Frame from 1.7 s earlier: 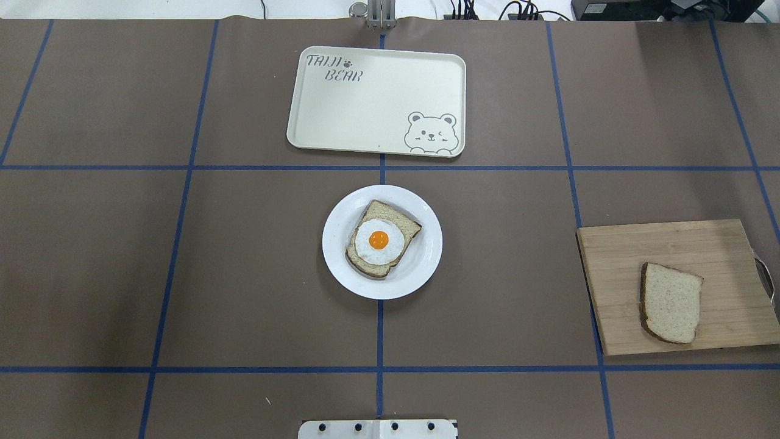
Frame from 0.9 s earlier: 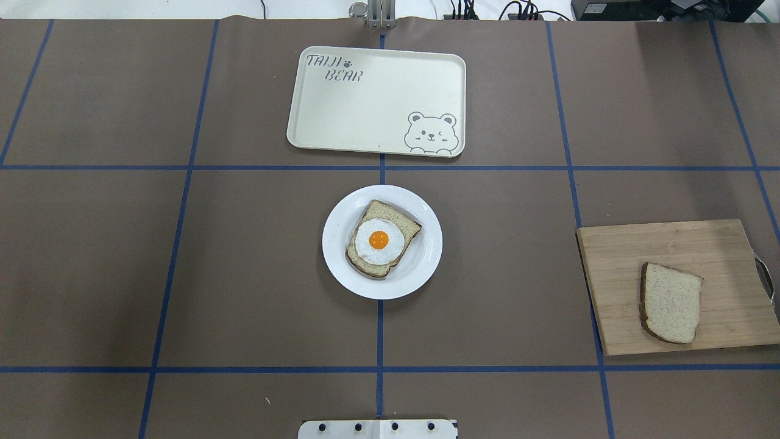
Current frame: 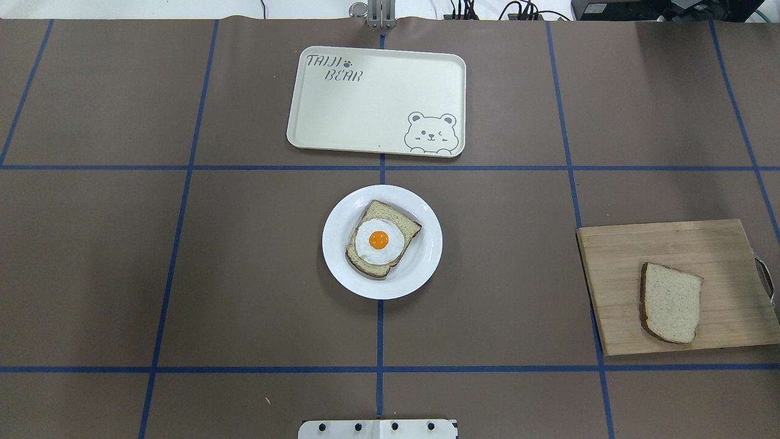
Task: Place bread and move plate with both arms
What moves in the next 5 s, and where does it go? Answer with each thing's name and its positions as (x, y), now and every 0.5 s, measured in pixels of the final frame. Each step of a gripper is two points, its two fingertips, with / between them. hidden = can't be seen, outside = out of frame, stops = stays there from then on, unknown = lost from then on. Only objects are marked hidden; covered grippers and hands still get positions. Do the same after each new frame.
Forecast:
plain bread slice: (670, 302) (670, 302) (670, 302) (670, 302) (670, 302) (670, 302) (666, 308) (662, 314) (666, 314) (673, 296) (655, 261)
robot's right gripper: outside (777, 166)/outside (732, 223)/(768, 229) (695, 263)/(731, 268) (680, 275)/(709, 278) (678, 280)/(707, 282) (684, 284)/(690, 284) (683, 287)/(683, 287) (685, 280)/(686, 280) (691, 260)/(692, 261) (677, 225)/(677, 225)

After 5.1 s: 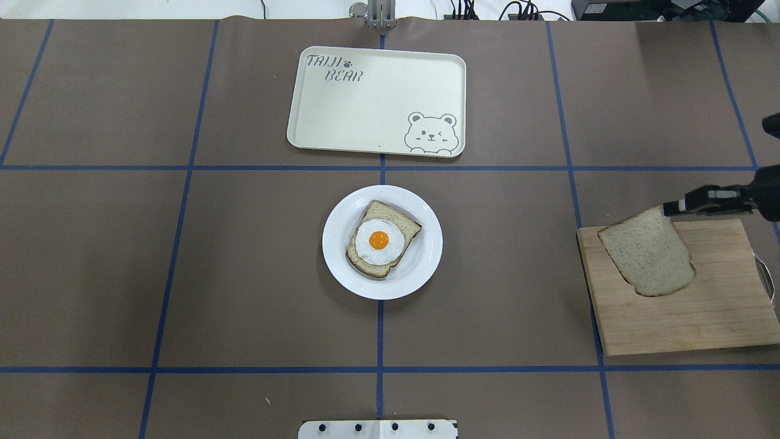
plain bread slice: (647, 251) (552, 197) (457, 210) (365, 229) (373, 235) (384, 235) (393, 237) stops
robot's left gripper: outside outside outside outside outside outside outside outside (22, 105)/(60, 107) (175, 161)/(209, 152) (239, 198)/(267, 187)
robot's right gripper: (664, 212)/(665, 212) (576, 155)/(576, 155) (446, 158)/(446, 158) (395, 198)/(396, 199) (403, 216)/(403, 217) (419, 219)/(419, 220) (434, 193)/(453, 203) (511, 129)/(562, 135) (688, 109)/(741, 96) outside outside

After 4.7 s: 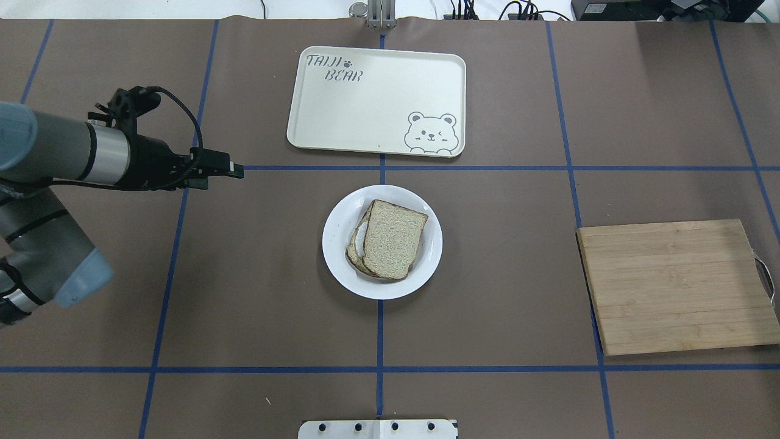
plain bread slice: (394, 239) (394, 239) (395, 239) (395, 239) (395, 239) (397, 240) (407, 240) (412, 213) (408, 159) (397, 109) (392, 88)
white round plate: (381, 241) (382, 241) (383, 241) (384, 241) (384, 241) (386, 241) (393, 241) (396, 215) (393, 165) (384, 115) (379, 94)
bread slice with fried egg: (381, 240) (382, 240) (383, 240) (384, 240) (384, 240) (386, 240) (392, 240) (396, 214) (393, 163) (384, 114) (379, 94)
robot's left gripper: (210, 182)/(242, 172) (264, 209)/(290, 197) (320, 245)/(333, 240) (328, 257)/(339, 253) (337, 257)/(347, 254) (348, 262)/(357, 260) (356, 261)/(358, 259) (366, 243)/(367, 242) (361, 190)/(362, 189) (361, 135)/(362, 133) (364, 120)/(365, 118)

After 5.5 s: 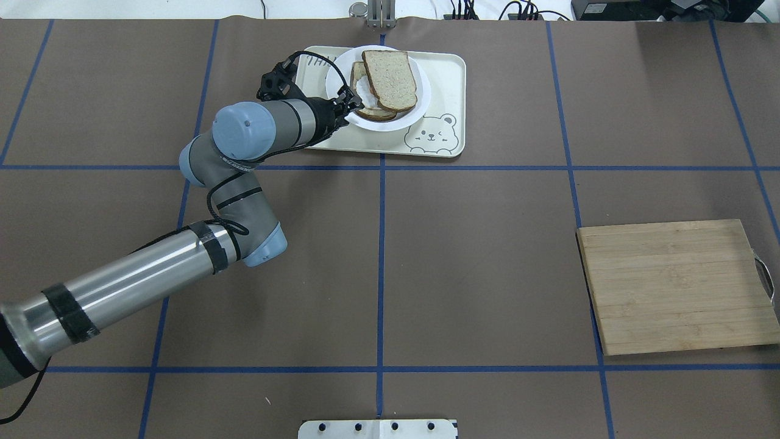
robot's left gripper: (349, 119)/(362, 105) (300, 134)/(332, 110) (176, 109)/(220, 109) outside/(22, 90) outside outside outside outside outside outside outside

